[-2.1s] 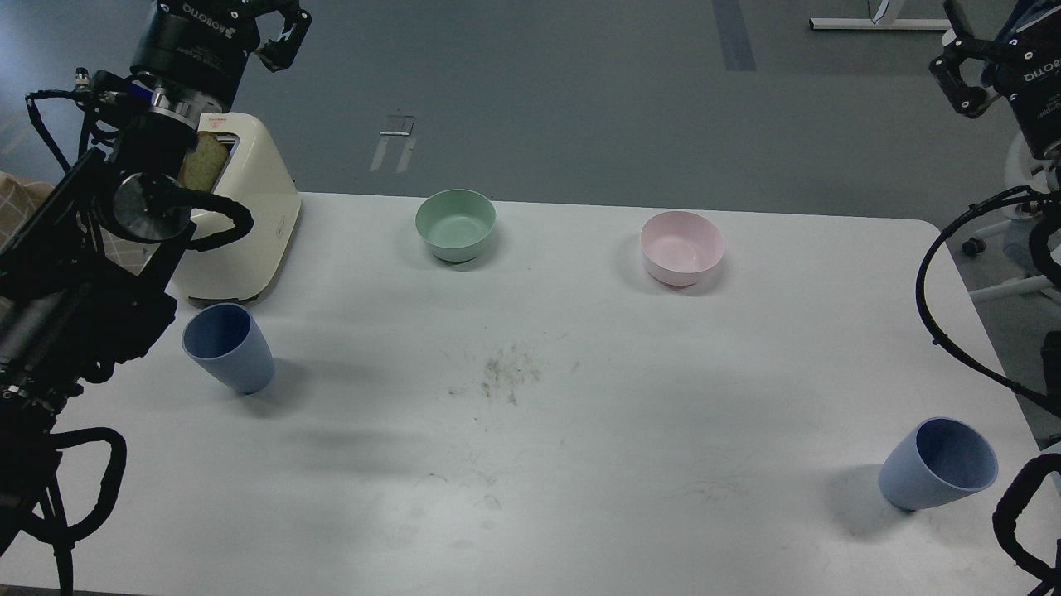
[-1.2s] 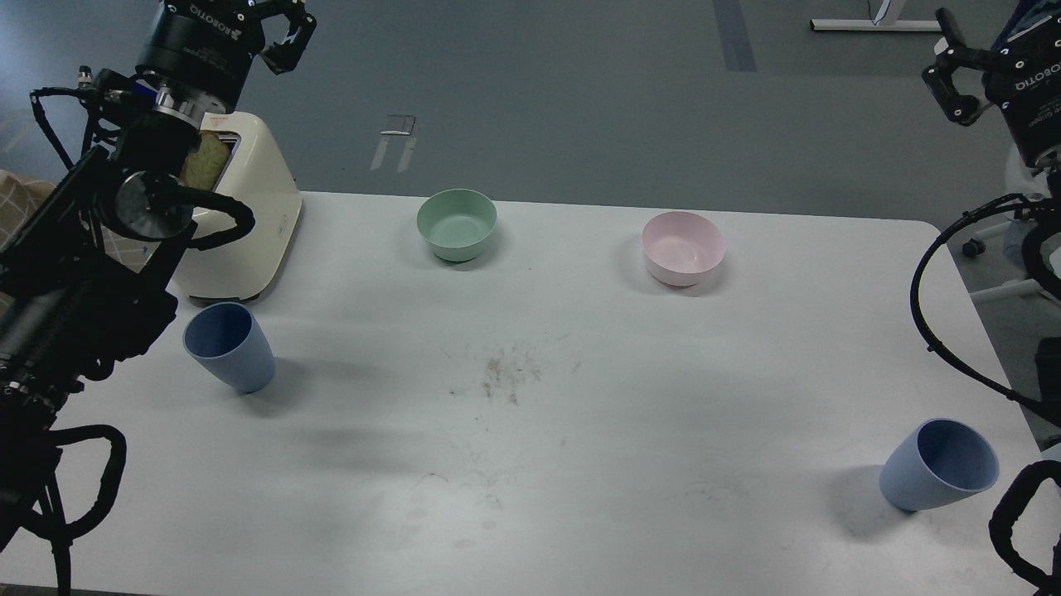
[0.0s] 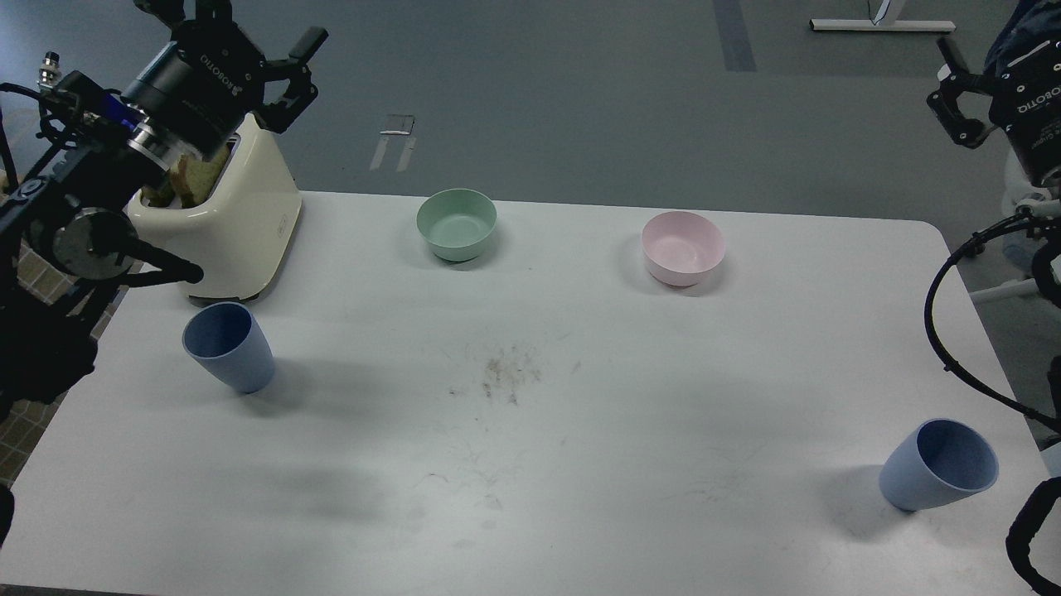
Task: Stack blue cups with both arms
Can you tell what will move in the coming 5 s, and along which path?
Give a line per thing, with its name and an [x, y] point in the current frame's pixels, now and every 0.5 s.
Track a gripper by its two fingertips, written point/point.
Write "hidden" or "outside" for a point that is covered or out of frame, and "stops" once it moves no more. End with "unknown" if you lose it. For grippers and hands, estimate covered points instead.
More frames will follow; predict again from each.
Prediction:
blue cup: [230, 348] [230, 348] [230, 348] [241, 329] [255, 302] [322, 250] [526, 290] [527, 321] stops
robot's left gripper: outside/[317, 24] [278, 138]/[257, 169] [229, 278]/[189, 272] [216, 327]/[181, 324] [209, 325]/[209, 325] [282, 202]/[282, 202] [523, 254]/[523, 254] [517, 290]/[517, 290] [526, 301]/[506, 283] [537, 287]/[493, 254] outside/[425, 50]
robot's right gripper: outside/[953, 28] outside/[963, 58] outside/[965, 67] outside/[968, 70] outside/[967, 78] outside/[996, 91] outside/[1026, 106] outside/[1024, 119] outside/[1025, 120] outside/[1039, 116] outside

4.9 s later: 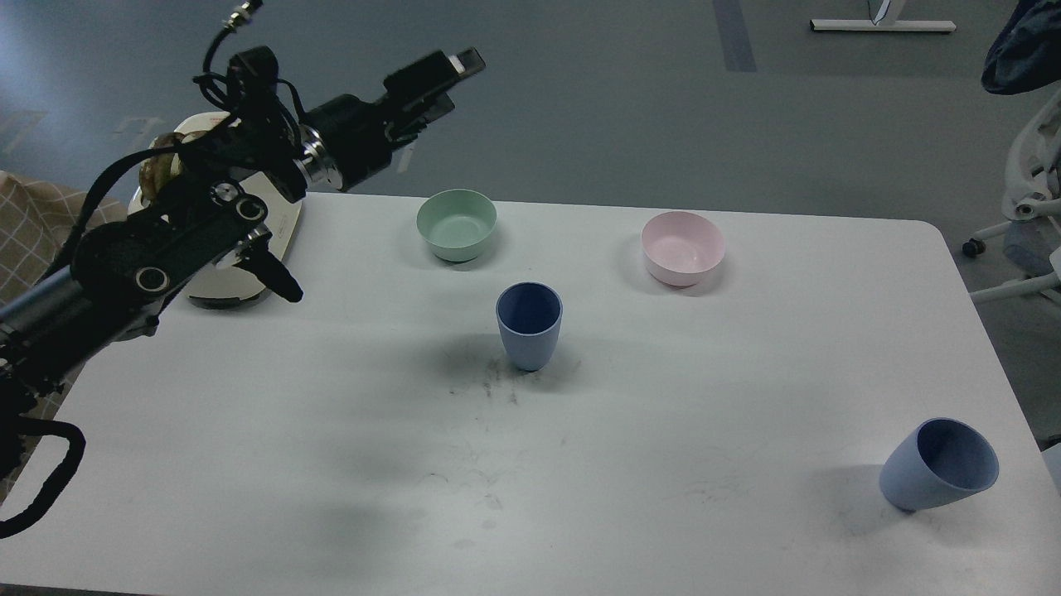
blue cup: [938, 465] [938, 465] [938, 465] [938, 465] [938, 465] [938, 465] [946, 456] [954, 347] [796, 139] [561, 198] [543, 254]
robot's left gripper: [463, 35]/[443, 82] outside outside outside outside outside outside outside outside stops
robot's right gripper: outside outside [980, 247]/[1042, 277] [905, 368]/[970, 371] [938, 421]/[1009, 420] [958, 443]/[983, 442] [976, 447]/[976, 447] [1000, 315]/[1000, 315] [824, 119]/[824, 119] [570, 180]/[570, 180] [571, 233]/[571, 233]

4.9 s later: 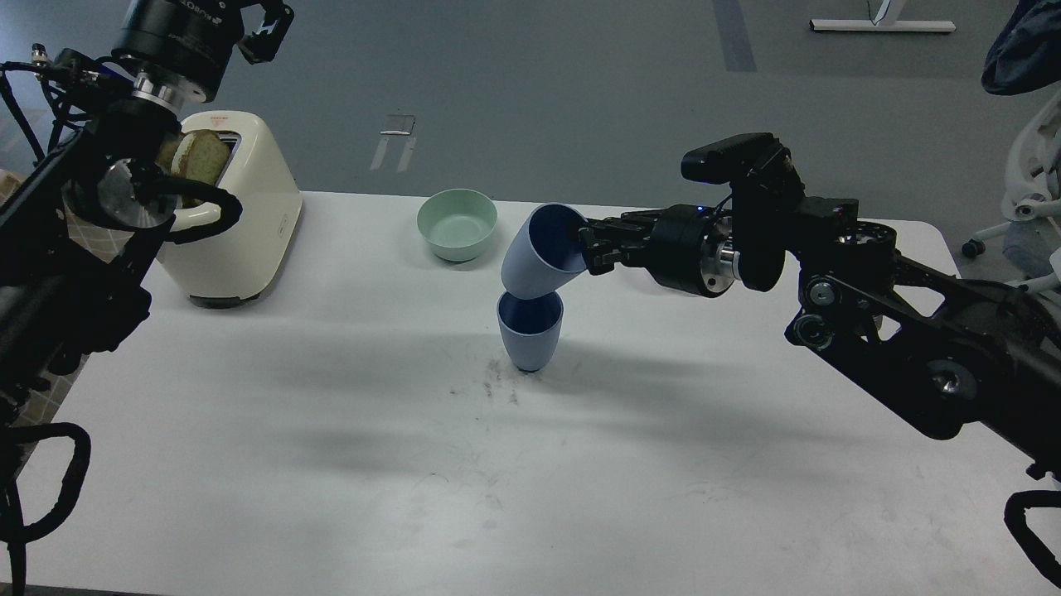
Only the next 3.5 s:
blue cup: [544, 252] [541, 262] [538, 273] [540, 281] [533, 291] stops
robot's right gripper: [569, 228]/[569, 228] [561, 243]/[561, 243] [561, 250]/[561, 250] [558, 257]/[566, 254] [552, 261]/[569, 256] [551, 156]/[610, 155] outside outside

